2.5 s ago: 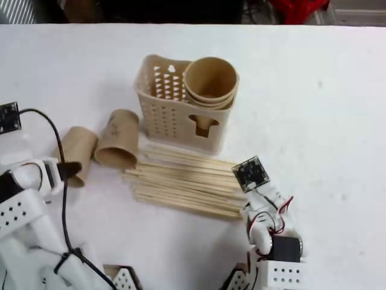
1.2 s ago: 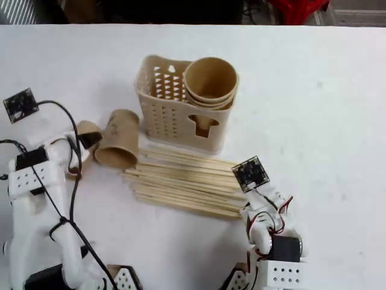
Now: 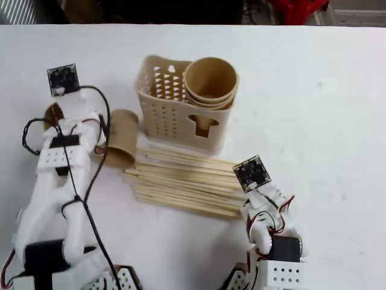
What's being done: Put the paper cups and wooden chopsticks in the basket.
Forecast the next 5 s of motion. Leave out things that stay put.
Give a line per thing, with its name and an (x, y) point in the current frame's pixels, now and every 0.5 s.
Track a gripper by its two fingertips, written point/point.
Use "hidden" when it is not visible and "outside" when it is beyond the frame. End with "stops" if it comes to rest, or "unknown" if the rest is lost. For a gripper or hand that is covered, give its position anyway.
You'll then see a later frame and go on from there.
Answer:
brown paper cup: (70, 126) (53, 108) (51, 84) (111, 37) (174, 38) (189, 51) (191, 61) (195, 70) (199, 71) (202, 72) (209, 71)
left gripper: (90, 132)/(69, 126) (70, 112)/(50, 107) (66, 89)/(47, 83) (132, 48)/(108, 40) (192, 54)/(169, 43) (204, 65)/(183, 53) (205, 76)/(185, 62) (202, 79)/(180, 64) (191, 62)/(159, 49) (182, 52)/(142, 41) (192, 64)/(156, 50)

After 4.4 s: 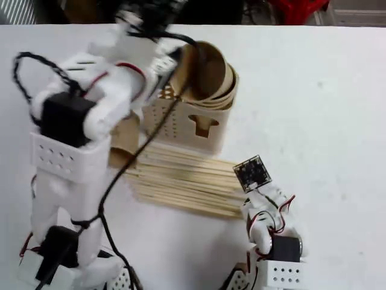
brown paper cup: (202, 72) (206, 70) (216, 75) (210, 83) stops
brown paper cup: (118, 140) (118, 140) hidden hidden hidden (118, 140) (118, 140) (118, 140) (118, 135) (115, 128) (106, 117)
left gripper: (183, 48)/(142, 37) (186, 64)/(150, 51) (214, 61)/(177, 46) (210, 57)/(170, 49) (170, 93)/(133, 80) (131, 129)/(96, 111) (115, 150)/(84, 132) (115, 161)/(89, 145) (111, 155)/(95, 144) (105, 144)/(96, 138) (96, 126)/(90, 123)

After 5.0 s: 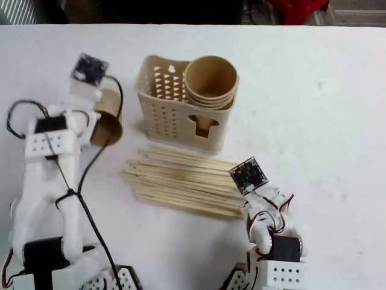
brown paper cup: (106, 117) (109, 101) (158, 77) (200, 66) (208, 84) (206, 86) (212, 74) (210, 80) (210, 83) stops
left gripper: (96, 126)/(90, 123) (95, 110)/(87, 108) (136, 94)/(128, 90) (168, 79)/(160, 74) (182, 94)/(176, 90) (185, 91)/(178, 87) (192, 67)/(185, 64) (195, 79)/(188, 75) (196, 86)/(182, 79) (164, 73)/(145, 66) (110, 45)/(87, 40)

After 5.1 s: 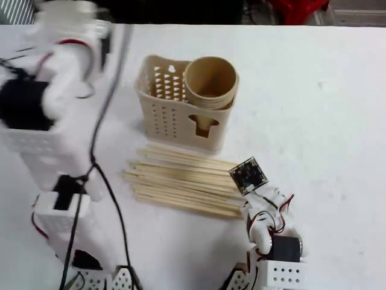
wooden chopstick: (188, 173) (188, 173) (188, 173) (188, 173) (188, 173) (188, 173) (188, 173) (181, 151) (173, 123) (147, 50) (170, 39)
left gripper: (100, 39)/(75, 35) (77, 98)/(56, 96) (75, 140)/(57, 140) (85, 166)/(67, 166) (82, 166)/(64, 167) stops
right gripper: (246, 204)/(252, 201) (246, 204)/(252, 201) (226, 195)/(232, 189) (197, 183)/(202, 172) (183, 180)/(185, 169) (180, 177)/(181, 169) (180, 175)/(181, 170) (176, 154)/(179, 150) (172, 128)/(177, 124) (141, 44)/(147, 41) (167, 19)/(173, 18)

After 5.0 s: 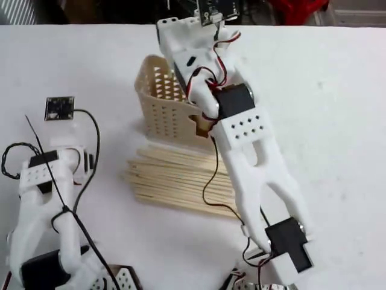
wooden chopstick: (170, 39) (171, 47) (159, 74) (157, 80) stops
wooden chopstick: (189, 199) (189, 199) (189, 199) (189, 199) (189, 199) (189, 199) (189, 199) (189, 199) (188, 197) (188, 195) (186, 185)
left gripper: (81, 166)/(64, 167) (81, 166)/(64, 167) (81, 166)/(64, 167) (80, 160)/(63, 158) (97, 164)/(81, 155) (142, 185)/(132, 170) (174, 197)/(172, 182) (180, 198)/(180, 186) (181, 198)/(181, 190) (182, 196)/(182, 192) (180, 187)/(179, 183)
right gripper: (167, 19)/(173, 18) (165, 19)/(176, 17) (162, 19)/(180, 16) (210, 80)/(228, 75) (250, 147)/(266, 141) (259, 185)/(272, 181) (263, 200)/(276, 196) (264, 205)/(275, 201) stops

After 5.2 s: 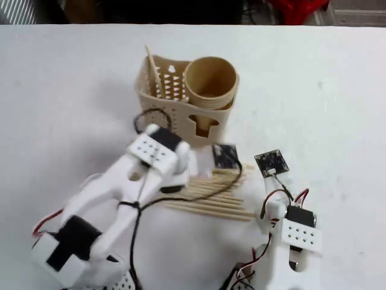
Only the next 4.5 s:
wooden chopstick: (185, 179) (174, 146) (178, 54) (171, 51) (165, 48) (175, 81) (179, 98) stops
left gripper: (179, 181)/(178, 176) (162, 152)/(160, 147) (175, 65)/(170, 62) (172, 56)/(164, 54) (168, 47)/(158, 46) (153, 66)/(141, 63) (165, 132)/(157, 123) (183, 171)/(178, 160) (191, 171)/(188, 162) (199, 172)/(197, 164)

